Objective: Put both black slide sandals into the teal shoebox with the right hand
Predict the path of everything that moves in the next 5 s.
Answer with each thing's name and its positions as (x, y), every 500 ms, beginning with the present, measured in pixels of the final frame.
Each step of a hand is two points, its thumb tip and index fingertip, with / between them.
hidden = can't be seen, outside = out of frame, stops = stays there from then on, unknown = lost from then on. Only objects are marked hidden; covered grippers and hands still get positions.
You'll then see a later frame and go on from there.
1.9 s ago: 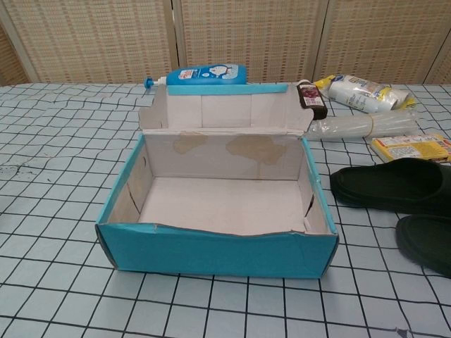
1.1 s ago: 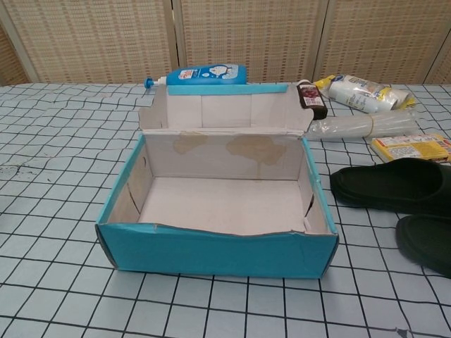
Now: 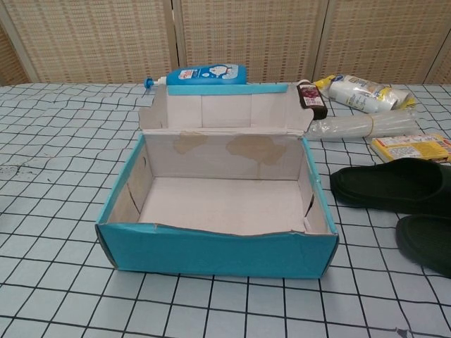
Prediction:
black slide sandal: (435, 244) (435, 244) (436, 244) (436, 233) (440, 198) (419, 169) (320, 173) (214, 165) (207, 191) (226, 205) (218, 206)
teal shoebox: (219, 189) (219, 189) (219, 189) (219, 189) (219, 189) (219, 189) (219, 189) (219, 189) (220, 191) (232, 191) (224, 189)
right robot hand: outside outside outside outside outside outside (382, 204)/(335, 123) (274, 199)/(237, 120) (258, 220)/(223, 147) (271, 229)/(236, 168) (270, 223)/(224, 157)

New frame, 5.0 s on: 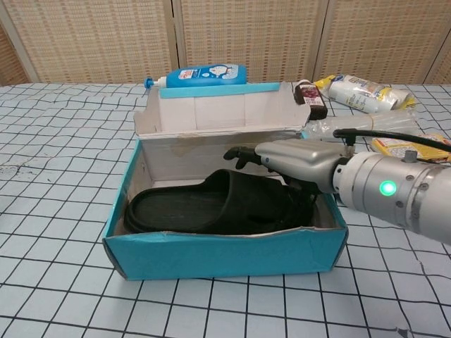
black slide sandal: (405, 187) (405, 187) (405, 187) (409, 183) (410, 181) (411, 183) (411, 183) (411, 183) (412, 187) (413, 177) (414, 136)
right robot hand: (270, 223)/(224, 157) (258, 209)/(225, 129) (385, 177)/(334, 103) (410, 186)/(381, 135) (423, 186)/(397, 145) (435, 188)/(404, 139) (444, 191)/(415, 142) (449, 195)/(421, 151) (450, 201)/(426, 160) (450, 192)/(436, 150) outside

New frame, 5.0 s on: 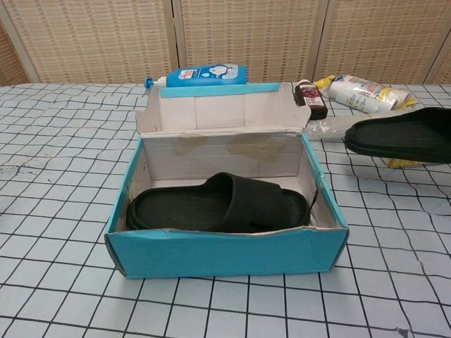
black slide sandal: (219, 207) (219, 207) (219, 207) (219, 207) (220, 208) (220, 211) (212, 211) (207, 216) (211, 213) (216, 211) (218, 211)
black slide sandal: (414, 136) (403, 112) (358, 100) (276, 117) (240, 142) (233, 159) (220, 162) (213, 176) (217, 176) (220, 167) (221, 165)
teal shoebox: (225, 189) (225, 189) (225, 189) (225, 189) (225, 189) (225, 189) (216, 187) (211, 187) (215, 185) stops
right robot hand: outside outside (411, 132)/(396, 64) (314, 146)/(294, 82) (279, 169)/(259, 111) (268, 184)/(247, 127) (253, 187)/(231, 133) (249, 204)/(225, 152) (253, 203)/(230, 153) (263, 182)/(240, 114) (273, 166)/(255, 104)

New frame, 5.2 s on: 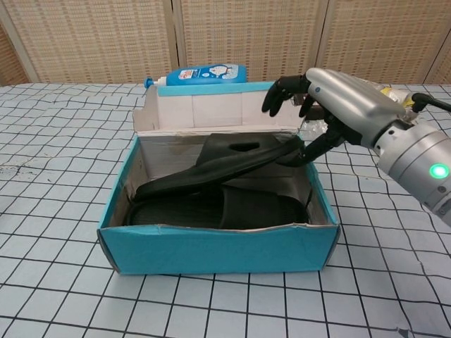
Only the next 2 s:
right robot hand: (276, 162)/(263, 111) (286, 180)/(293, 156) (287, 183)/(295, 161) (317, 171)/(318, 139) (361, 155)/(351, 111)

